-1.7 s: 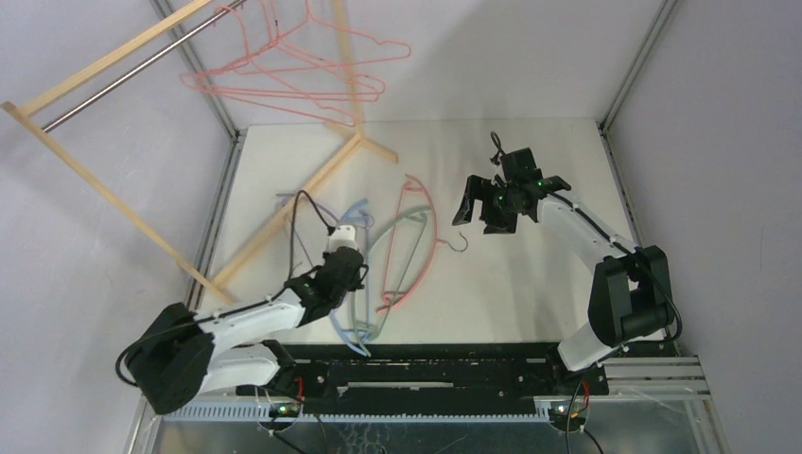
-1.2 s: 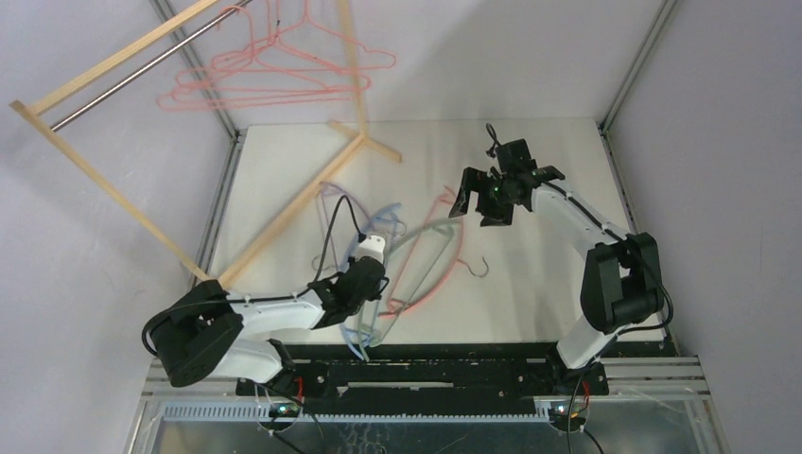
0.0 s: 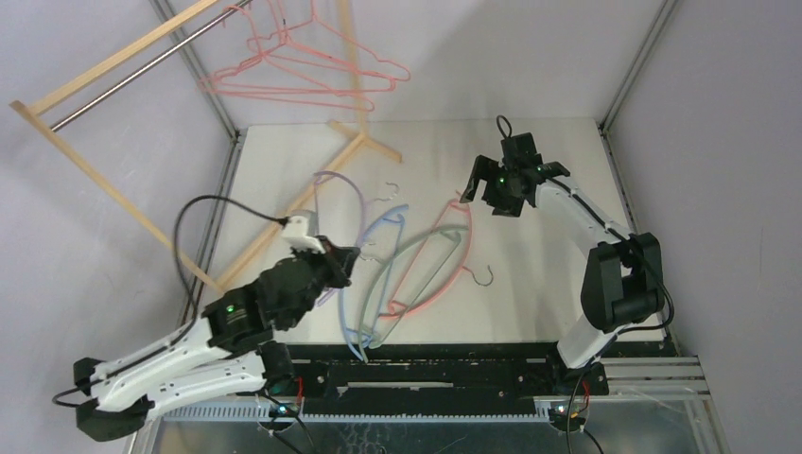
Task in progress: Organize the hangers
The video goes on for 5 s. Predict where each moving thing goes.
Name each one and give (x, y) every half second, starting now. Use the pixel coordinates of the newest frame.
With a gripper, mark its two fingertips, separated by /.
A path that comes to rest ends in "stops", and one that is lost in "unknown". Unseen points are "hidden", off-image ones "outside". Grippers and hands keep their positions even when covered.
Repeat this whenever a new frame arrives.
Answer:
purple plastic hanger: (338, 232) (292, 221) (225, 184) (194, 134) (218, 117) (199, 115) (187, 113) (202, 108) (235, 98) (248, 101) (254, 99)
robot's left gripper: (357, 248)/(357, 248) (315, 232)/(315, 232) (262, 201)/(262, 201) (227, 151)/(227, 151) (263, 138)/(263, 138) (246, 136)/(246, 136) (230, 130)/(230, 130) (253, 126)/(253, 126) (282, 124)/(296, 116) (265, 136)/(297, 123) (313, 193)/(342, 193)

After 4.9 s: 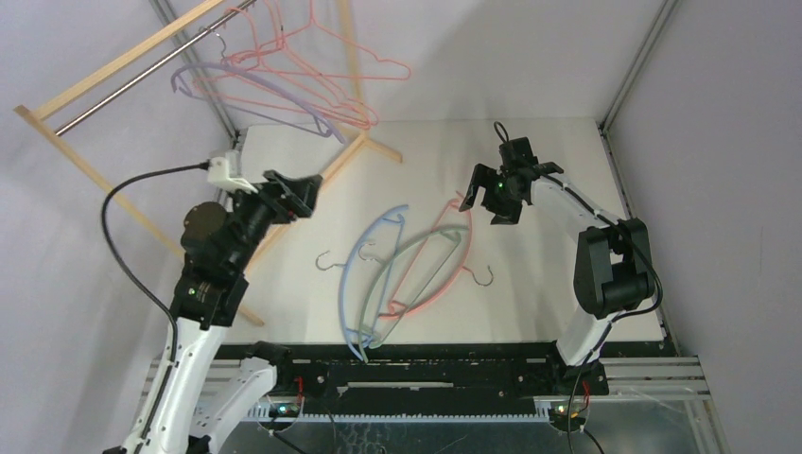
green plastic hanger: (409, 280) (409, 280) (409, 280) (409, 280) (412, 278) (418, 274) (420, 273) (420, 273) stops
robot's left gripper: (290, 179)/(321, 175) (370, 276)/(394, 285) (366, 304)/(387, 307) (365, 308)/(386, 309) (373, 313)/(373, 313) (371, 290)/(371, 290) (371, 282)/(371, 282) stops
robot's right gripper: (463, 209)/(492, 221) (464, 208)/(493, 220) (463, 206)/(492, 217) (462, 207)/(492, 218) (464, 210)/(493, 221) (462, 212)/(491, 223) (424, 213)/(453, 218) (414, 252)/(443, 253) (436, 242)/(466, 247) (448, 263)/(477, 276) (437, 256)/(462, 272)

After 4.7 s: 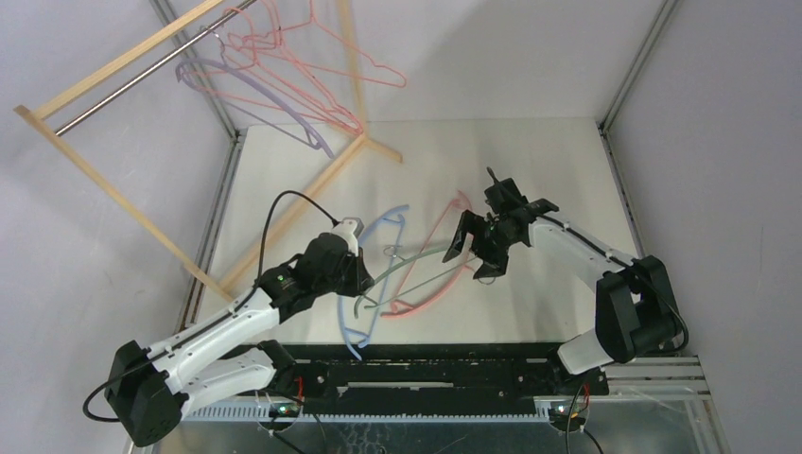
green plastic hanger: (420, 271) (422, 263) (425, 254) (427, 248) (429, 243) (428, 235) (421, 225) (408, 225) (388, 232) (348, 228) (287, 207)
robot's left gripper: (372, 281)/(372, 281) (374, 278)/(374, 278) (383, 282)/(383, 282) (381, 297)/(395, 299) (403, 293)/(414, 294) (404, 288)/(404, 288) (382, 254)/(382, 254) (365, 257)/(365, 257) (352, 259)/(352, 259) (311, 258)/(311, 258) (260, 241)/(260, 241)
robot's right gripper: (445, 260)/(473, 276) (438, 263)/(451, 272) (444, 251)/(444, 251) (443, 238)/(443, 238) (443, 230)/(443, 230) (440, 223)/(441, 223) (448, 225)/(473, 243) (441, 222)/(464, 239) (426, 186)/(440, 204) (452, 172)/(467, 194) (449, 177)/(464, 200)

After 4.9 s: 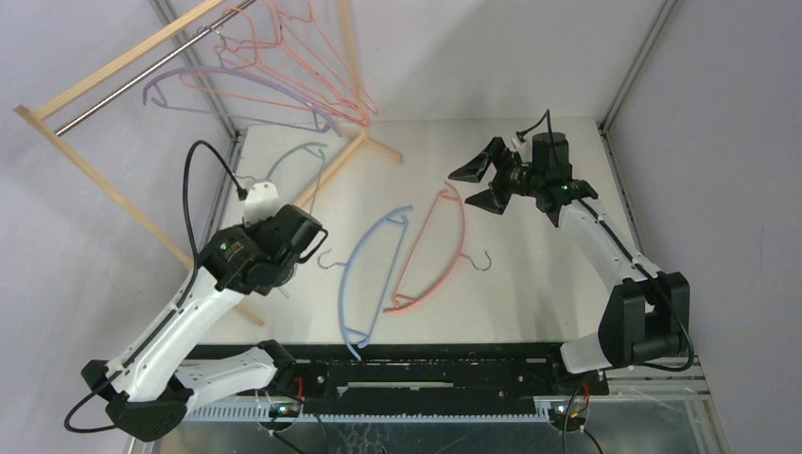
green plastic hanger: (291, 211) (266, 182) (294, 207) (343, 209) (392, 211) (404, 211) (407, 206) (415, 205) (427, 205) (439, 205) (436, 197)
robot's left gripper: (262, 247)/(262, 247) (242, 221)/(242, 221) (263, 238)/(263, 238) (327, 240)/(327, 240) (356, 235)/(356, 235) (357, 239)/(357, 239) (358, 236)/(358, 236) (361, 243)/(361, 243) (373, 236)/(396, 244) (385, 229)/(409, 239) (406, 238)/(423, 248)
robot's right gripper: (450, 177)/(464, 199) (448, 180)/(464, 203) (426, 180)/(446, 197) (420, 204)/(440, 220) (442, 187)/(458, 209) (451, 157)/(461, 180) (456, 165)/(457, 169) (453, 157)/(453, 157) (462, 154)/(462, 154) (479, 146)/(479, 146) (471, 139)/(471, 139)

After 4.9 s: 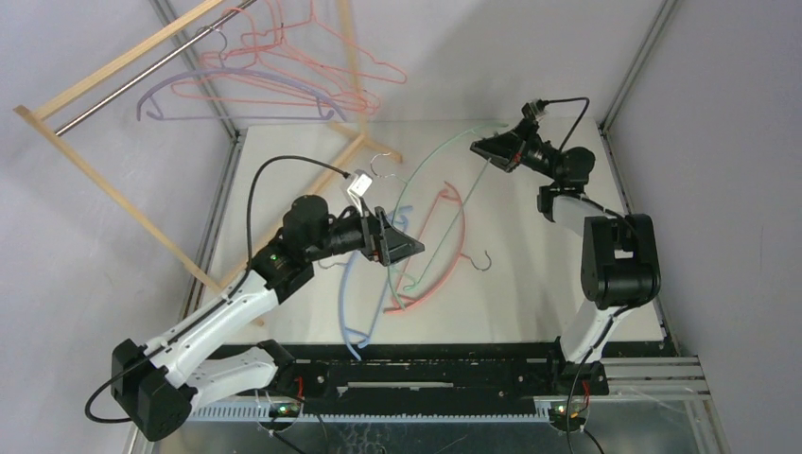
purple plastic hanger: (241, 95) (245, 96) (244, 97) (238, 94) (231, 89) (267, 138) (367, 203) (399, 223) stops
green plastic hanger: (437, 199) (431, 186) (413, 184) (342, 182) (253, 176) (209, 151) (196, 134) (185, 123) (178, 113) (198, 103) (227, 94)
robot's left gripper: (405, 235)/(423, 245) (411, 251)/(421, 258) (410, 260)/(410, 260) (347, 272)/(348, 272) (280, 253)/(281, 253) (255, 228)/(257, 228) (259, 229)/(260, 228) (252, 195)/(253, 194) (237, 180)/(238, 179) (248, 170)/(249, 170) (270, 146)/(271, 145)
robot's right gripper: (471, 144)/(471, 144) (466, 120)/(466, 120) (463, 123)/(457, 138) (481, 165)/(493, 183) (472, 171)/(485, 189) (471, 171)/(484, 189) (470, 173)/(483, 191) (470, 172)/(482, 191) (472, 172)/(483, 192) (477, 169)/(488, 190) (481, 168)/(492, 189)

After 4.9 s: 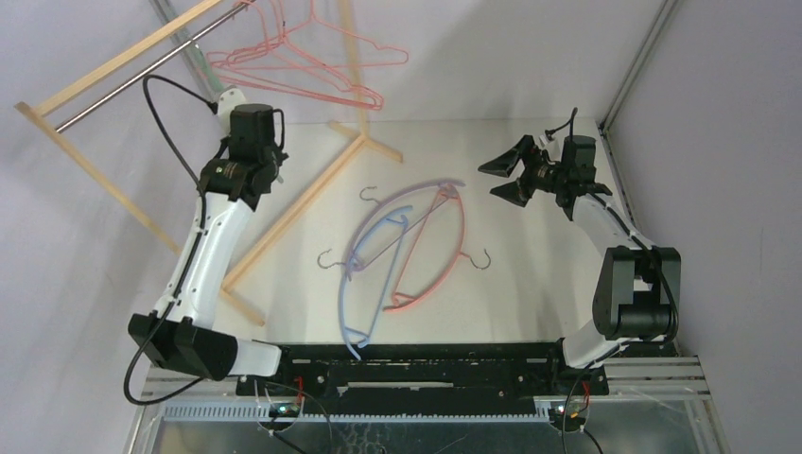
green plastic hanger: (222, 97) (242, 89) (254, 96) (254, 102) (251, 103) (254, 102) (254, 102) (260, 102) (265, 101) (266, 98) (266, 93)
robot's left gripper: (264, 153)/(265, 153) (279, 152)/(294, 146) (258, 178)/(296, 163) (281, 208)/(319, 200) (327, 264)/(358, 264) (345, 258)/(370, 258) (356, 221)/(376, 223) (352, 222)/(368, 223) (350, 245)/(365, 246) (354, 246)/(363, 247) (358, 250)/(358, 250)
robot's right gripper: (481, 168)/(491, 189) (484, 168)/(494, 189) (473, 186)/(489, 204) (449, 218)/(476, 226) (448, 224)/(477, 227) (447, 224)/(476, 227) (450, 221)/(477, 226) (460, 216)/(484, 223) stops

